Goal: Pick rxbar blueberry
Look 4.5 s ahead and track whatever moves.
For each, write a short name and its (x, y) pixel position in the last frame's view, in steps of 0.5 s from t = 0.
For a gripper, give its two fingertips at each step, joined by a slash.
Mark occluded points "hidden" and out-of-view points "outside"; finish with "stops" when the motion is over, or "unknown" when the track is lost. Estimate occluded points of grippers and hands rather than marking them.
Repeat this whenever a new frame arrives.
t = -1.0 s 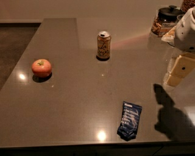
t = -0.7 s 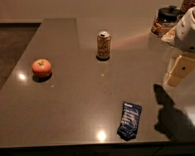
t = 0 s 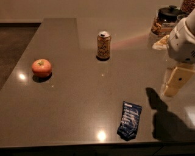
dark blue snack bar: (130, 121) (130, 121) (130, 121) (130, 121) (130, 121) (130, 121) (128, 119) (127, 115) (126, 109) (123, 98)
robot gripper: (153, 47)/(165, 99) (138, 64)/(161, 115) (126, 80)/(161, 131) (118, 91)/(161, 139) (109, 101)/(156, 147) (111, 113)/(144, 143) (114, 116)/(136, 135) (115, 114)/(130, 128) (115, 110)/(129, 124) (111, 99)/(125, 114)

